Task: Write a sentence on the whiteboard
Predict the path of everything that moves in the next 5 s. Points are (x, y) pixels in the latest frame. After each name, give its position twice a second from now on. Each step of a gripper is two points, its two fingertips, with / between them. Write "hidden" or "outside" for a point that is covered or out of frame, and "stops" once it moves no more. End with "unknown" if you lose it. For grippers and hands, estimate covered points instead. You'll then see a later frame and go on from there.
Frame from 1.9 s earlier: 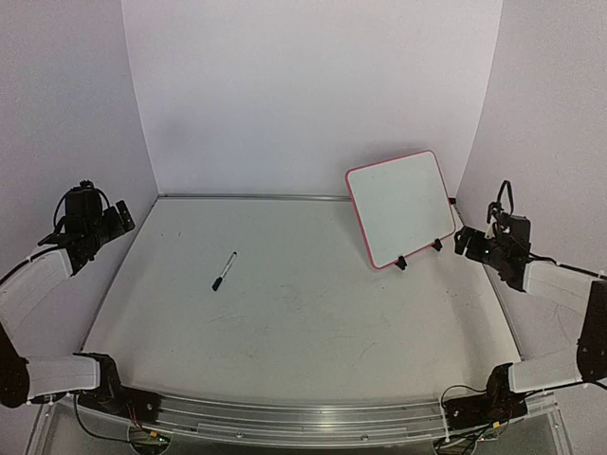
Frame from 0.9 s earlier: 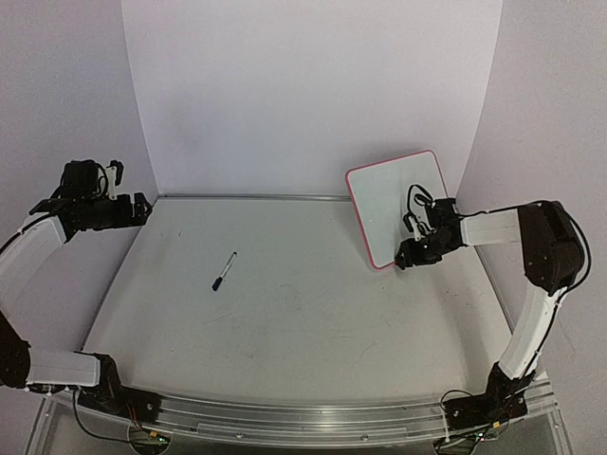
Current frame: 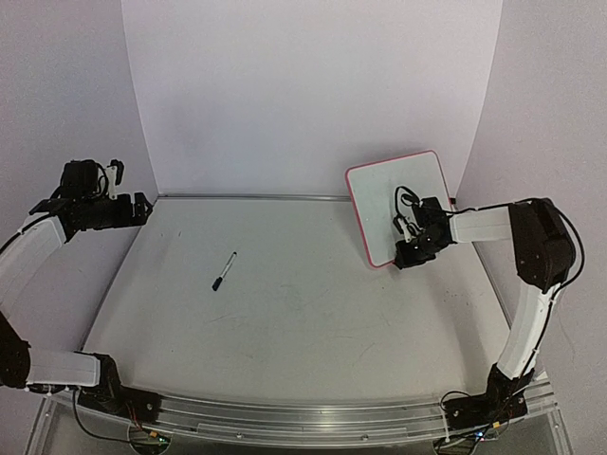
red-framed whiteboard: (400, 208) (400, 211) (379, 221) (347, 235) stops
white marker pen: (227, 267) (227, 267) (227, 267) (227, 267) (227, 267) (227, 267) (227, 267) (227, 267) (227, 267) (227, 262) (226, 249)
left gripper: (153, 209)/(151, 207) (152, 208)/(150, 206) (151, 207)/(149, 205) (151, 207)/(149, 205) (169, 221)/(167, 218) (206, 261)/(204, 256) (221, 291)/(216, 285) (220, 286)/(213, 282) (221, 288)/(215, 284) (218, 285)/(214, 282) (212, 279)/(208, 276)
right gripper: (396, 263)/(401, 260) (382, 263)/(388, 261) (349, 277)/(355, 275) (309, 297)/(315, 296) (304, 303)/(315, 301) (303, 296)/(316, 294) (338, 297)/(344, 292) (340, 289)/(342, 284) (346, 281)/(348, 277) (342, 276)/(344, 272) (326, 274)/(328, 269)

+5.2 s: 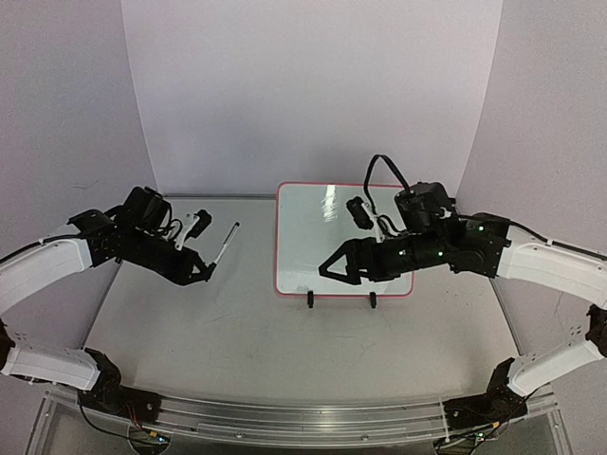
white marker pen: (226, 245) (259, 275) (280, 289) (295, 298) (295, 300) (295, 300) (300, 278) (302, 274) (305, 278) (311, 275) (342, 252)
dark blue marker cap: (210, 271) (235, 297) (254, 305) (266, 312) (265, 317) (264, 317) (267, 289) (269, 283) (269, 287) (269, 287) (255, 282)
left gripper: (210, 277)/(206, 273) (233, 303)/(230, 298) (251, 311)/(249, 305) (262, 317)/(261, 312) (261, 322)/(260, 317) (262, 323)/(260, 316) (276, 305)/(272, 294) (278, 292)/(274, 282) (268, 291)/(268, 285) (266, 295)/(264, 285) (253, 289)/(252, 282)
right gripper: (320, 273)/(322, 267) (292, 280)/(291, 271) (291, 293)/(286, 284) (290, 304)/(282, 294) (285, 308)/(282, 300) (284, 308)/(283, 301) (289, 284)/(288, 279) (289, 279)/(289, 273) (292, 283)/(291, 277) (300, 280)/(299, 274) (341, 255)/(339, 249)

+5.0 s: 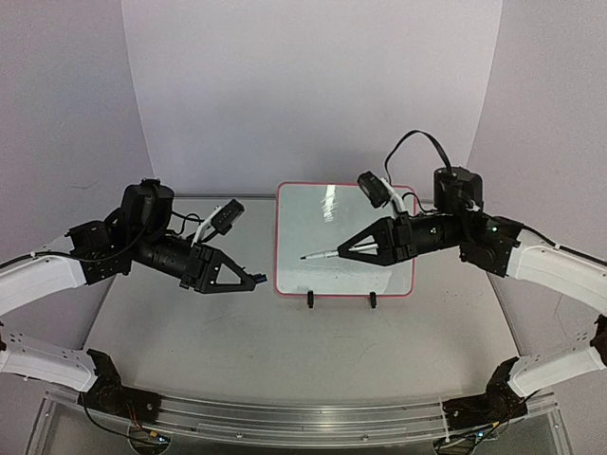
white marker pen: (340, 252) (365, 253) (363, 259) (353, 266) (346, 268) (340, 246) (334, 229) (320, 222) (311, 214) (306, 211) (302, 208)
dark blue marker cap: (256, 280) (239, 311) (236, 323) (231, 342) (223, 338) stops
left gripper: (254, 287)/(253, 280) (240, 317)/(238, 310) (239, 326)/(236, 319) (241, 332)/(238, 326) (254, 304)/(252, 299) (276, 237)/(274, 232) (282, 231)/(278, 225) (280, 229)/(277, 224) (278, 232)/(277, 227) stops
right gripper: (340, 255)/(338, 249) (362, 256)/(361, 250) (359, 262)/(358, 256) (349, 269)/(348, 263) (342, 271)/(341, 265) (336, 249)/(337, 244) (330, 231)/(331, 226) (316, 223)/(318, 219) (307, 215)/(309, 210) (302, 212)/(304, 207) (297, 209)/(300, 204)

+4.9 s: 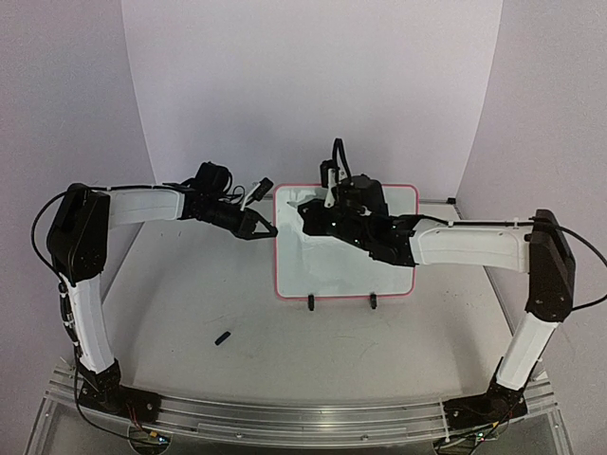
right gripper: (298, 210)/(301, 206) (295, 206)/(298, 201) (300, 207)/(303, 202) (301, 206)/(303, 201) (301, 205)/(303, 200) (301, 205)/(303, 200) (300, 222)/(303, 217) (296, 223)/(298, 218) (304, 215)/(307, 211) stops

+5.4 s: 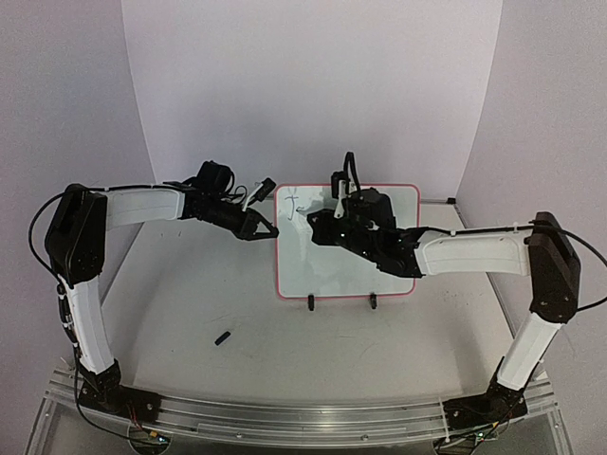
white marker pen: (311, 217) (315, 223) (317, 218) (319, 208) (320, 211) (322, 213) (326, 212) (328, 210) (328, 213) (326, 223) (321, 219)
right gripper: (306, 218)/(309, 213) (310, 224)/(313, 219) (312, 219)/(315, 214) (314, 209)/(317, 205) (315, 212)/(318, 207) (317, 215)/(320, 210) (321, 214)/(324, 209) (323, 212)/(326, 208) (323, 214)/(326, 210) (321, 224)/(324, 219) (316, 220)/(319, 215)

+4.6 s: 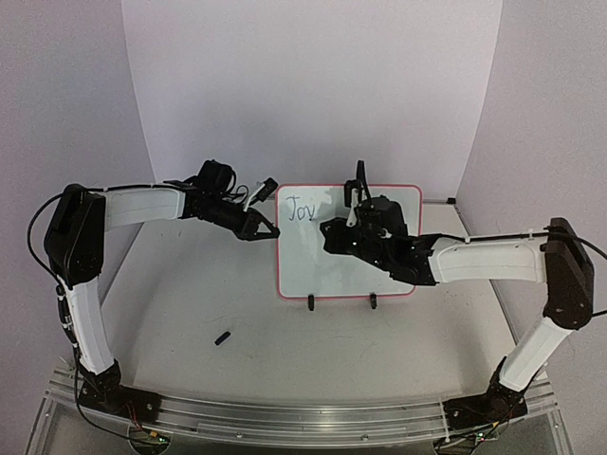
white marker pen: (324, 226) (320, 217) (324, 213) (333, 212) (340, 211) (341, 224) (340, 206) (339, 203) (339, 205) (348, 208) (349, 217)
right gripper: (320, 227)/(322, 222) (316, 218)/(318, 214) (319, 215)/(322, 210) (328, 214)/(331, 209) (336, 213)/(339, 209) (337, 225)/(339, 221) (335, 208)/(338, 203) (334, 204)/(337, 200) (334, 206)/(337, 201) (344, 210)/(346, 205) (344, 219)/(347, 214)

